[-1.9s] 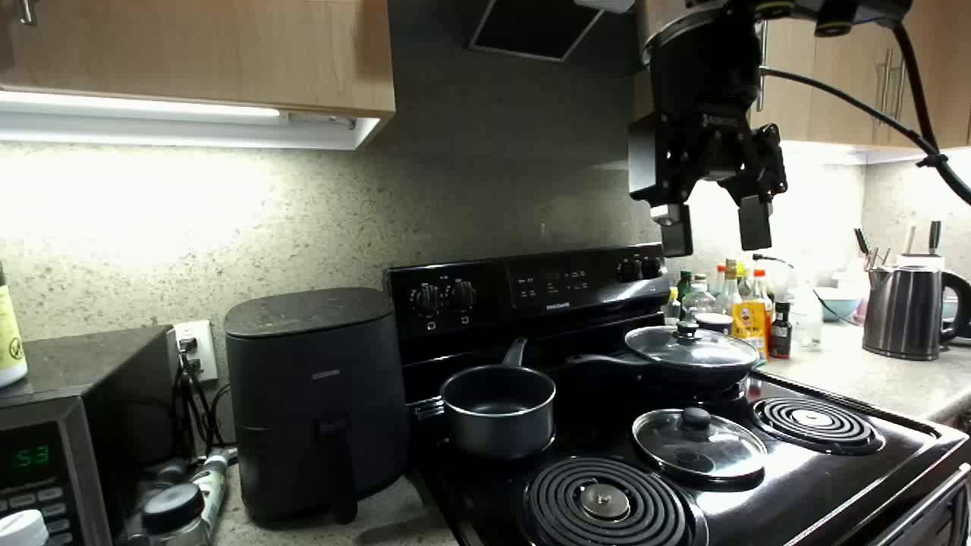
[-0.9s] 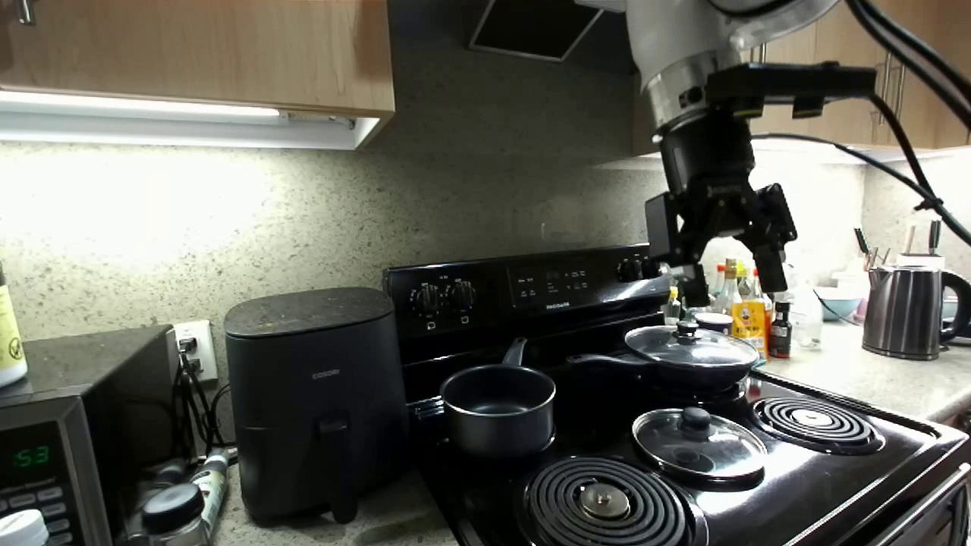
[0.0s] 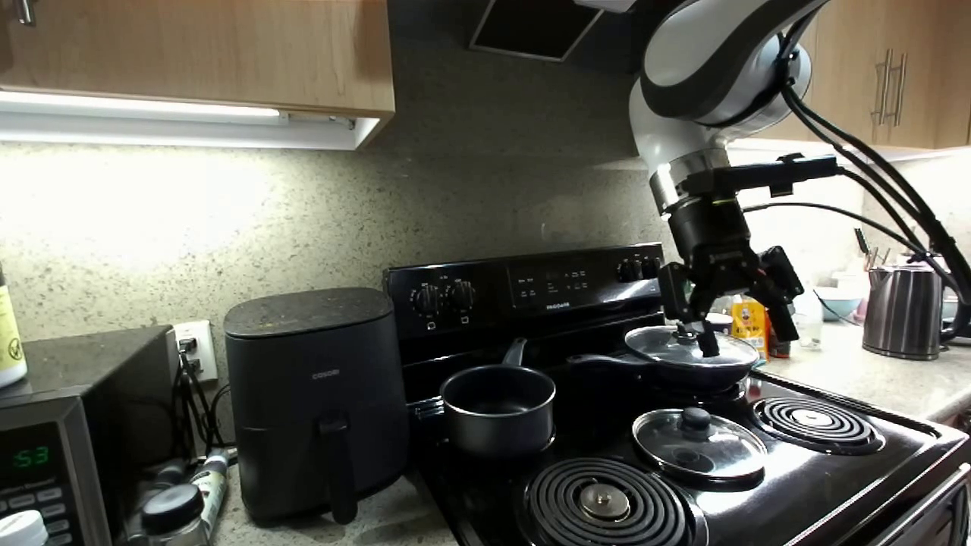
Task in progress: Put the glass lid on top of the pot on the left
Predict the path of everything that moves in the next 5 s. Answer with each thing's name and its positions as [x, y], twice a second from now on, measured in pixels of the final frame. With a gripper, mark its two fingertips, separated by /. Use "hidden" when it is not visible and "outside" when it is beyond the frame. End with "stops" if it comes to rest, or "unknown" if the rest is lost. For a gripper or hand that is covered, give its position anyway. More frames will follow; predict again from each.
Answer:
gripper: [787, 341]/[715, 356] [769, 368]/[702, 382] [742, 389]/[682, 403] [739, 389]/[679, 402] [735, 396]/[679, 407] [732, 417]/[684, 426] [719, 430]/[697, 435] [712, 433]/[704, 435] [723, 421]/[688, 428] [727, 407]/[674, 418] [716, 415]/[678, 422]

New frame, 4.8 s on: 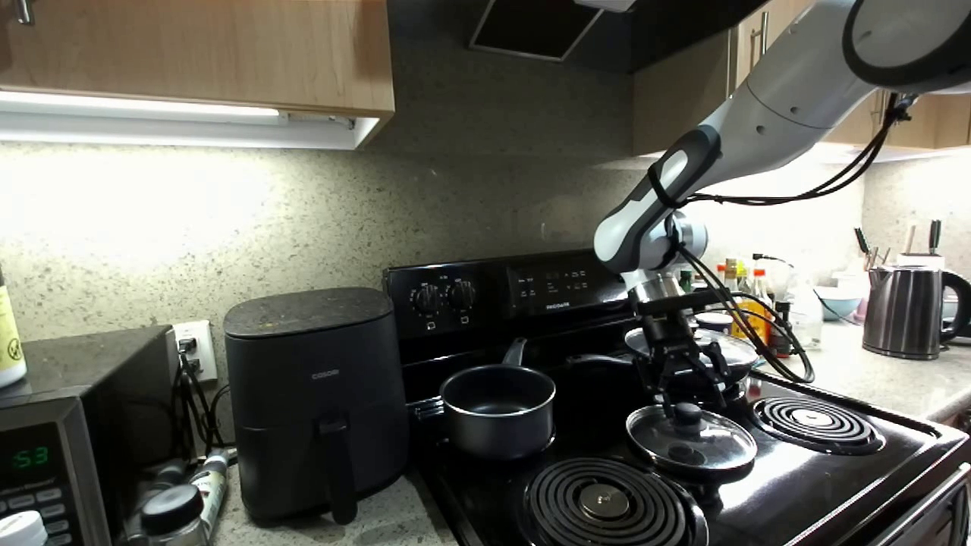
glass lid with black knob: [690, 437] [680, 428] [669, 420] [651, 402] [639, 389] [612, 386] [552, 381] [522, 383] [515, 378] [506, 378] [499, 378]
gripper: [721, 408]/[673, 417] [710, 419]/[683, 424] [702, 414]/[675, 419] [671, 383]/[644, 390] [665, 364]/[638, 373] [635, 363]/[610, 372] [571, 360]/[548, 370] [545, 362]/[524, 374] [534, 355]/[513, 366] [509, 344]/[489, 356] [519, 356]/[499, 371]

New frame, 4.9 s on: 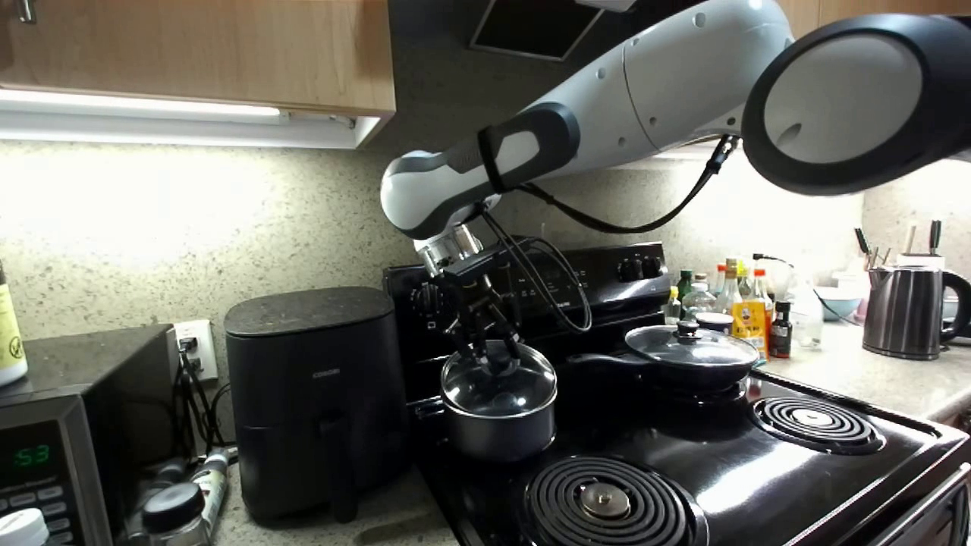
glass lid with black knob: [498, 378] [504, 383] [511, 388] [517, 393] [518, 391] [518, 390] [510, 389] [500, 387] [502, 387] [505, 389] [510, 393]
gripper: [517, 357]/[498, 371] [530, 360]/[511, 375] [528, 364]/[509, 378] [538, 368]/[518, 381] [552, 381]/[521, 399] [554, 379]/[518, 400] [537, 383]/[521, 391] [520, 376]/[516, 378] [534, 359]/[516, 369] [541, 342]/[504, 363] [538, 345]/[497, 368]

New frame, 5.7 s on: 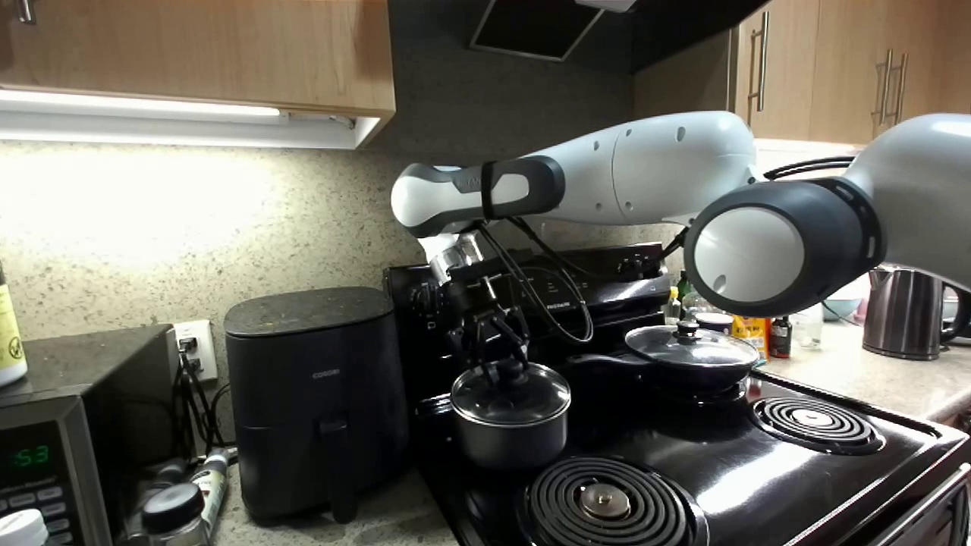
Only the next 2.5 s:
gripper: [525, 369]/[492, 386] [520, 369]/[498, 380] [522, 375]/[500, 382] [526, 376]/[497, 385] [526, 372]/[482, 383] [507, 338]/[463, 349]

